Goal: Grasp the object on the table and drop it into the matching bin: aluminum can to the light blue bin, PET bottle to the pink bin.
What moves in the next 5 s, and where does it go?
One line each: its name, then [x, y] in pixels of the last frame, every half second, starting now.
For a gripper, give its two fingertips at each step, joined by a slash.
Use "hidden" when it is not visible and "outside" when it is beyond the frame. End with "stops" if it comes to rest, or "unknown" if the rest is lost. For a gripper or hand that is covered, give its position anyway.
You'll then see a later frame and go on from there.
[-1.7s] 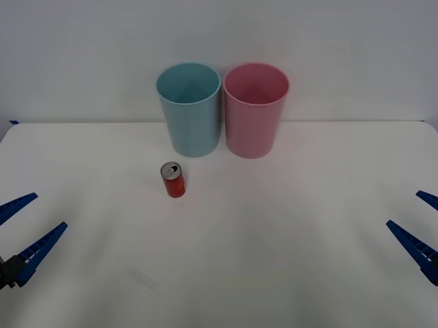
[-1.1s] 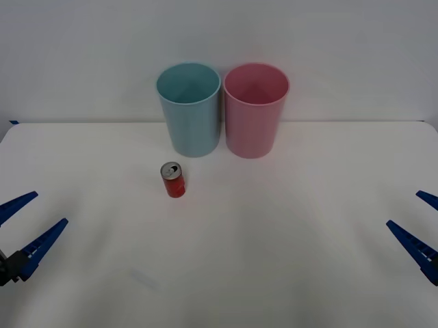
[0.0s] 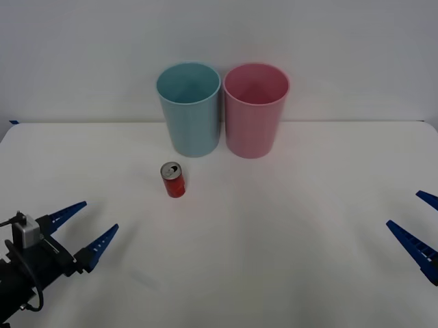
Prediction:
red aluminum can: [173, 180] [173, 180] [173, 180] [173, 180] [173, 180] [173, 180] [173, 180] [173, 178] [157, 171] [133, 154] [114, 128]
robot's left gripper: [114, 225]/[85, 204] [137, 219]/[106, 202] [156, 211]/[124, 195] [170, 200]/[138, 186] [179, 189]/[149, 175] [188, 179]/[159, 166] [192, 177]/[163, 165] [182, 173]/[176, 170] [169, 167]/[166, 166] [143, 149]/[141, 149] [122, 123]/[119, 122]

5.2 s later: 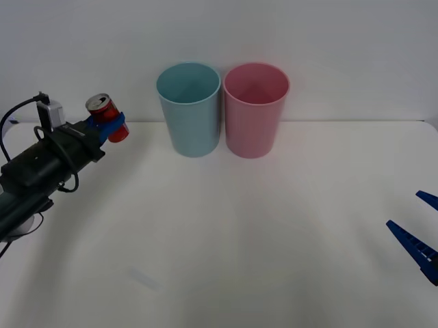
red aluminum can: [107, 118] [101, 86] [110, 58] [142, 44] [171, 41] [180, 73] [187, 96] hidden hidden hidden hidden
robot's left gripper: [119, 111]/[116, 111] [109, 78]/[106, 77] [123, 50]/[120, 49] [156, 36]/[154, 36] [184, 31]/[181, 30] [189, 31]/[181, 28] [200, 33]/[167, 24] [182, 37]/[150, 30] [150, 52]/[118, 44] [104, 85]/[71, 74] [71, 128]/[36, 110]

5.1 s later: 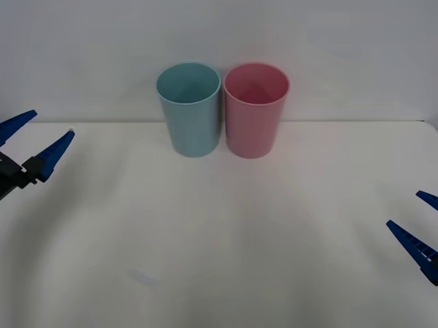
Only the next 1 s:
robot's left gripper: [69, 134]/[34, 115] [47, 178]/[10, 153] [27, 202]/outside

